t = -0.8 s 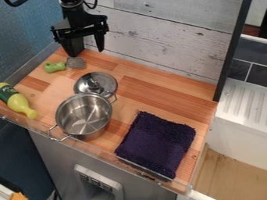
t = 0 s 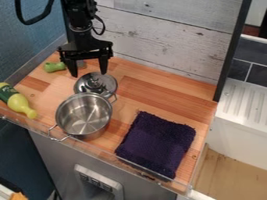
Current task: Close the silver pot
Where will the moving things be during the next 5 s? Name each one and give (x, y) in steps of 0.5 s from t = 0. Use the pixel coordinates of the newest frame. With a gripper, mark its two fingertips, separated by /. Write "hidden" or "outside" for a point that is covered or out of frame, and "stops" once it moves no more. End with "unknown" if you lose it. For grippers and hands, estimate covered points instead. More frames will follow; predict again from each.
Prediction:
silver pot lid: (96, 86) (96, 86) (96, 86) (94, 76) (88, 58) (77, 67) (70, 97) (73, 114) (81, 114) (83, 112) (84, 111)
black robot gripper: (75, 77)/(103, 74) (83, 86)/(105, 84) (90, 86)/(101, 85) (88, 76)/(98, 74) (82, 59)/(91, 57) (70, 68)/(81, 65) (62, 97)/(74, 95) (65, 114)/(77, 113) (74, 114)/(85, 112) (77, 111)/(88, 110) (76, 109)/(88, 109)

